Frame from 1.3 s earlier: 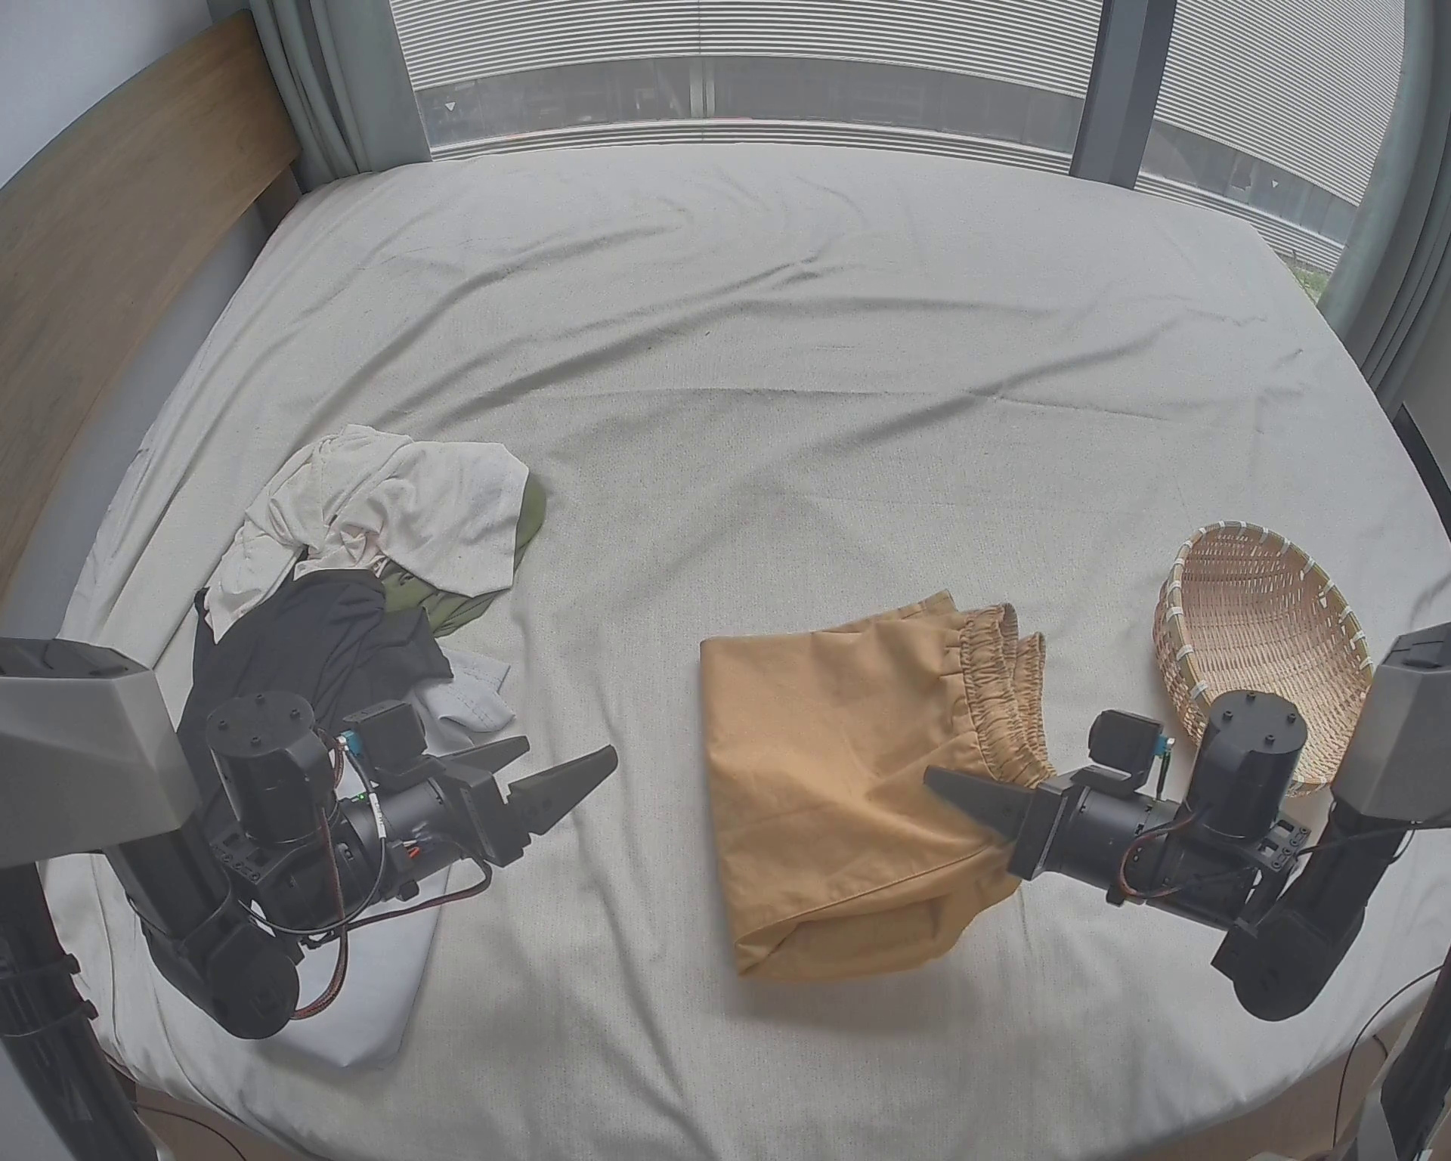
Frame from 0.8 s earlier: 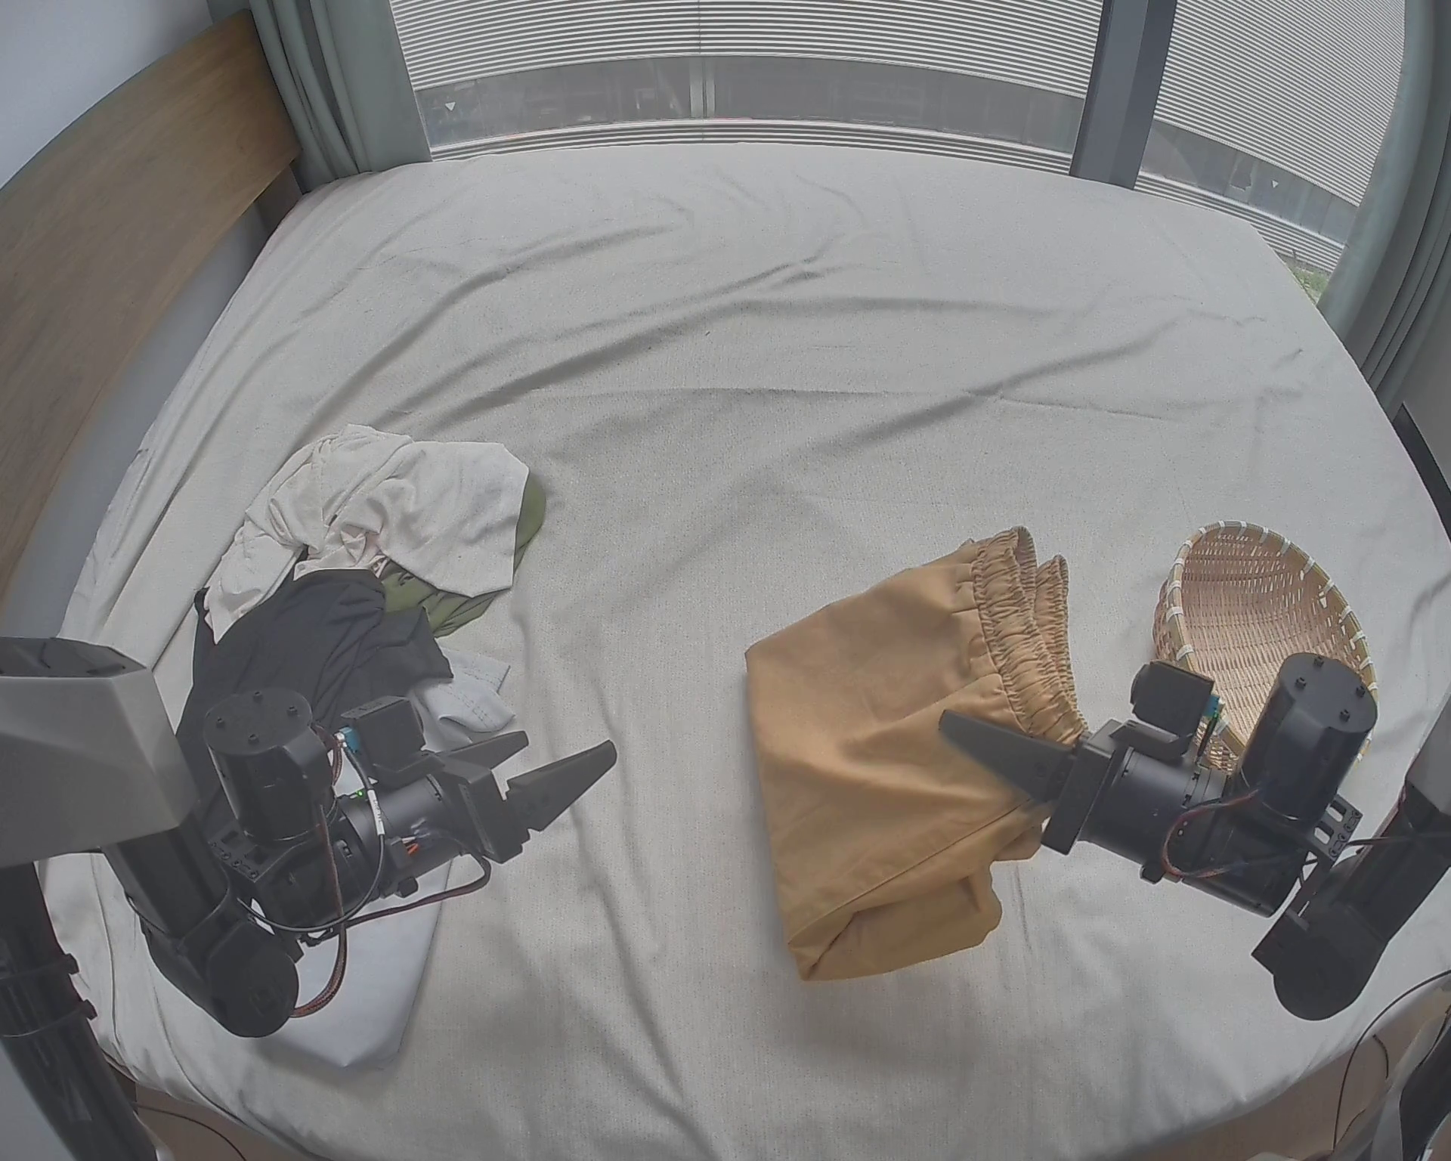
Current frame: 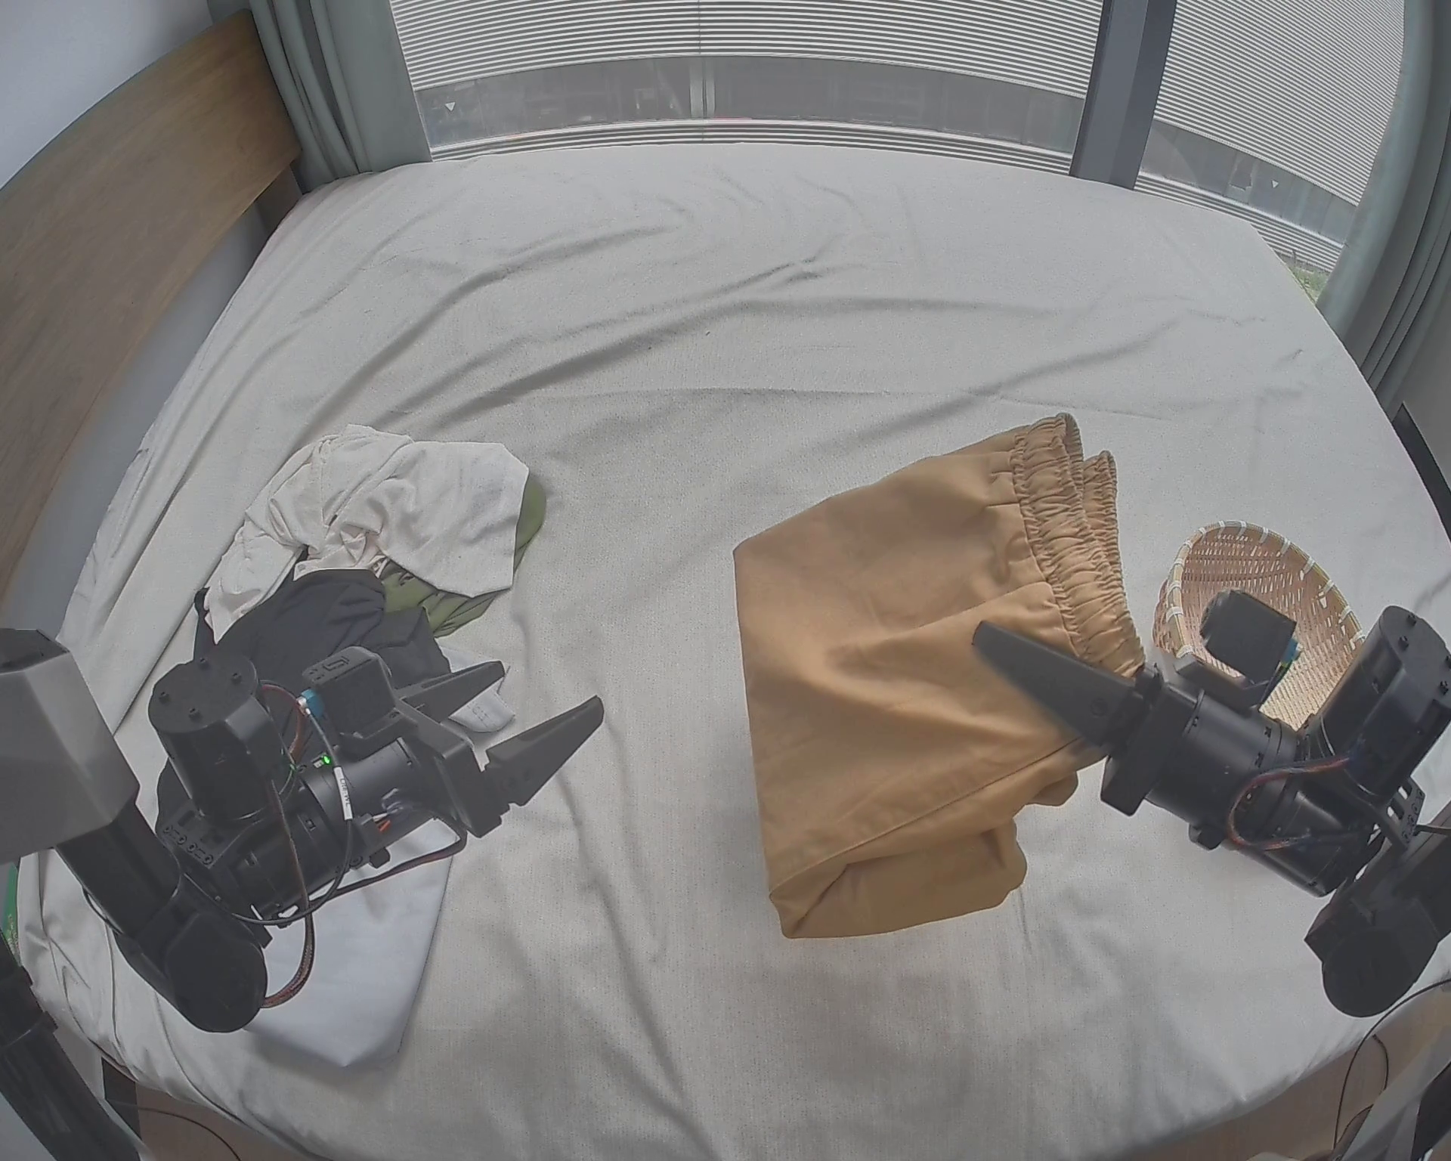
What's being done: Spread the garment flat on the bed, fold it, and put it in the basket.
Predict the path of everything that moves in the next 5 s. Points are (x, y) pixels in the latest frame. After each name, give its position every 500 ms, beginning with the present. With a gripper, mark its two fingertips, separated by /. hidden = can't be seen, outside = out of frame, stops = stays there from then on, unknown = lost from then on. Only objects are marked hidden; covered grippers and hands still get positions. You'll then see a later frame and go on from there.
tan folded shorts: (925, 680) (973, 630) (1087, 563) (1187, 526) (1246, 545) (1242, 562) (1238, 578) (1254, 620) stops
robot's left gripper: (500, 667)/(595, 707) (499, 665)/(594, 704) (499, 665)/(594, 704) (500, 667)/(595, 706) (506, 670)/(600, 710) (509, 671)/(604, 712) (509, 671)/(604, 712) (510, 670)/(605, 711) (506, 654)/(600, 690) (414, 623)/(496, 659) (311, 676)/(378, 727)
robot's right gripper: (990, 618)/(999, 613) (1056, 558)/(1065, 555) (1147, 490)/(1156, 492) (1248, 451)/(1261, 454) (1303, 480)/(1317, 484) (1321, 502)/(1337, 507) (1315, 489)/(1374, 507) (1290, 476)/(1351, 489) (1158, 550)/(1221, 528) (1196, 596)/(1248, 556) (1272, 722)/(1312, 657)

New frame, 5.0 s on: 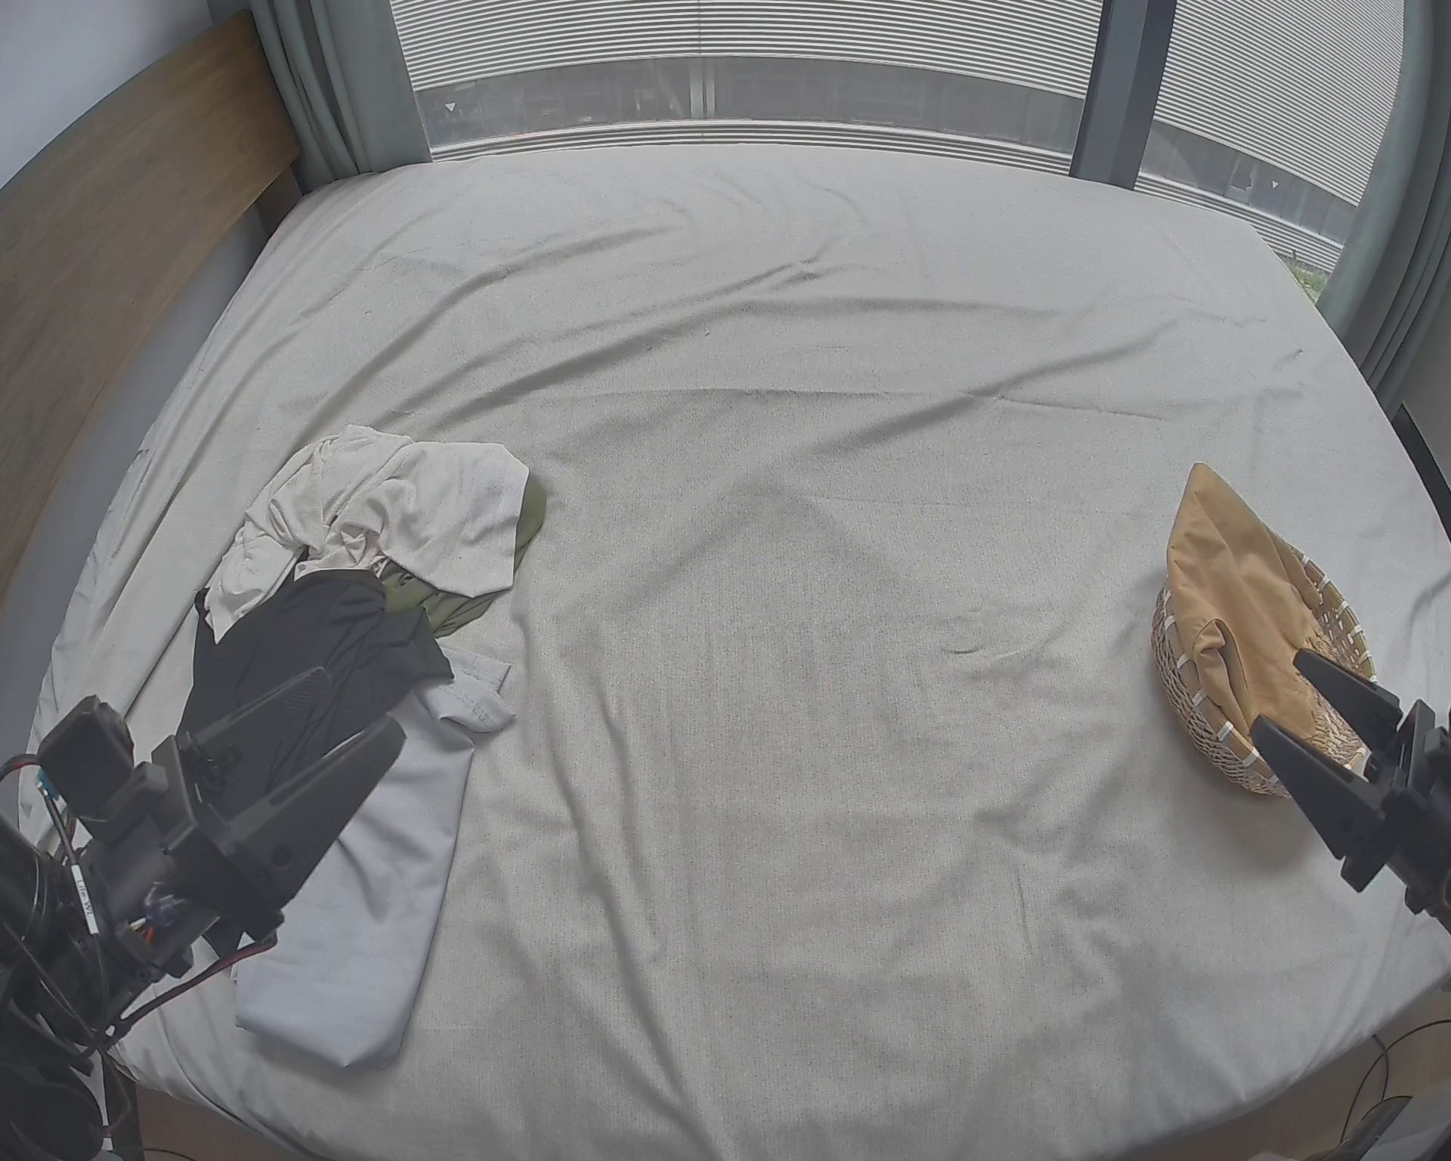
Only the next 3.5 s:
robot's left gripper: (311, 676)/(378, 727) (238, 745)/(296, 800) (172, 900)/(219, 992) (91, 937)/(127, 1040) (90, 951)/(146, 1043) (62, 962)/(151, 1013) (36, 958)/(132, 1000) (68, 972)/(172, 1034)
robot's right gripper: (1272, 722)/(1312, 657) (1343, 825)/(1371, 740) (1396, 896)/(1423, 798) (1395, 983)/(1435, 879) (1341, 1012)/(1405, 931) (1380, 956)/outside (1372, 965)/(1447, 913) (1367, 970)/(1443, 915)

